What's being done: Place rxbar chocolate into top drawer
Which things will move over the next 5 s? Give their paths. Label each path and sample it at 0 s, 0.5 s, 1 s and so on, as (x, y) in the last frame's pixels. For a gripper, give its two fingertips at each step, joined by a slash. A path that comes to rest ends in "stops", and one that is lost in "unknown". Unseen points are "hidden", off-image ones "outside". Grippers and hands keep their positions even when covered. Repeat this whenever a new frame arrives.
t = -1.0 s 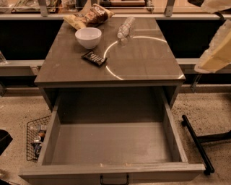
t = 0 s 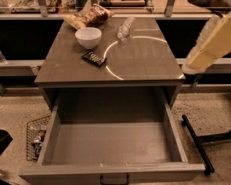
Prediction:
robot gripper: (185, 69)/(211, 0) (158, 57)/(189, 1) (132, 44)/(166, 1) (112, 36)/(148, 3) (105, 37)/(139, 6) (99, 39)/(130, 11) (94, 46)/(124, 20) (91, 53)/(119, 29) (89, 61)/(115, 39) (87, 67)/(110, 49) (87, 68)/(102, 53)

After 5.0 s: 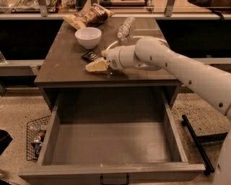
black rxbar chocolate bar: (94, 59) (92, 59) (91, 60) (91, 60) (93, 61) (96, 63) (99, 65) (107, 91) (116, 116) stops
robot gripper: (87, 68)/(102, 53) (89, 64)/(98, 55) (90, 63)/(96, 55) (90, 63)/(96, 55) (92, 64)/(99, 56) (95, 67)/(102, 57) (98, 70)/(105, 58) (107, 97)/(113, 85) (115, 120)/(122, 109) stops

